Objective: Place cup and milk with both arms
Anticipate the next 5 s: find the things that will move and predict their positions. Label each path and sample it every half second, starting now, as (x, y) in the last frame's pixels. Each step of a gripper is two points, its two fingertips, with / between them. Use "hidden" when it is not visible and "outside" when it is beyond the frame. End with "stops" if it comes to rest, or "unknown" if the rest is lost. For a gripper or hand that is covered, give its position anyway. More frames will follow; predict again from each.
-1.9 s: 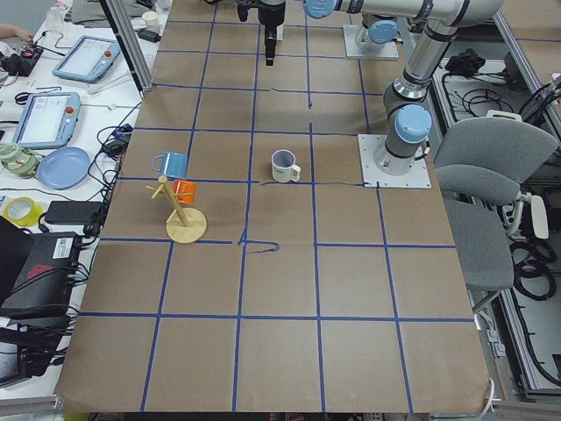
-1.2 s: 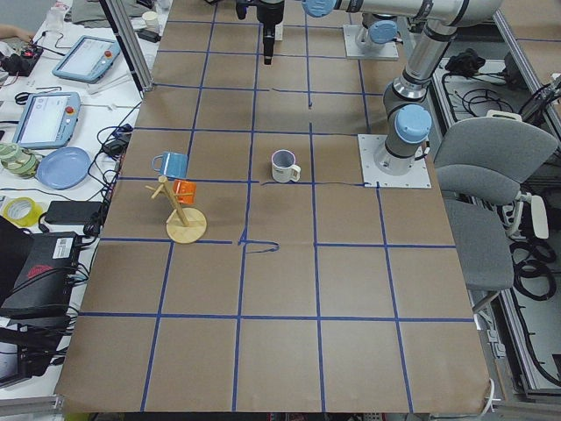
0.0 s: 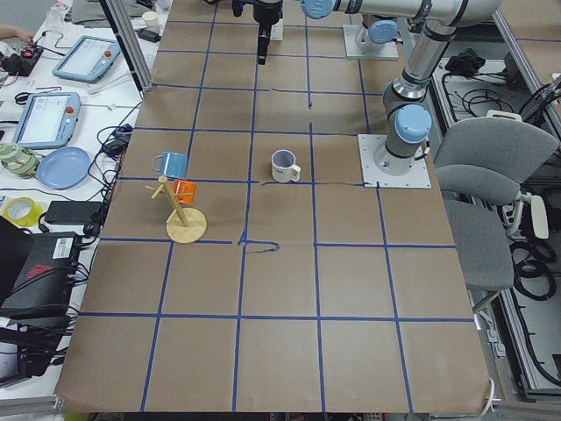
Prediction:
white mug: (284, 167) (284, 167) (284, 167) (284, 167) (284, 167) (284, 167) (284, 167) (281, 158) (273, 133) (265, 107) (262, 88)
black gripper of the near arm: (261, 65)/(261, 60) (260, 71)/(260, 66) (260, 84)/(260, 79) (261, 116)/(261, 110) (262, 148)/(262, 141) (269, 165)/(269, 158) (278, 175)/(278, 166) (282, 171)/(282, 162) (273, 142)/(273, 134) (264, 114)/(264, 106) (262, 92)/(262, 85)

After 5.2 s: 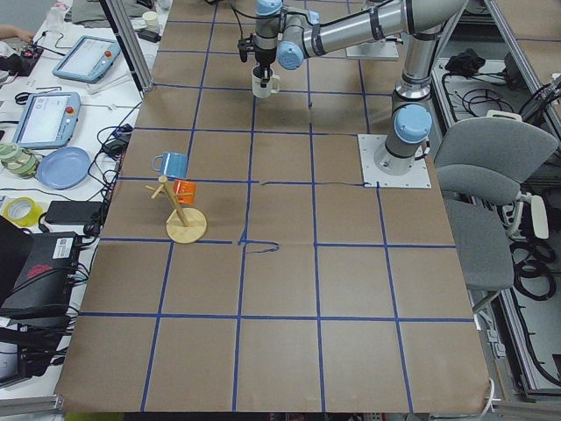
black gripper of the near arm: (264, 87)/(264, 80) (262, 80)/(262, 73) (264, 82)/(264, 75) (266, 84)/(266, 77) (267, 85)/(267, 78) (261, 82)/(262, 75) (252, 78)/(253, 73) (249, 77)/(250, 71) (246, 75)/(247, 70) stops

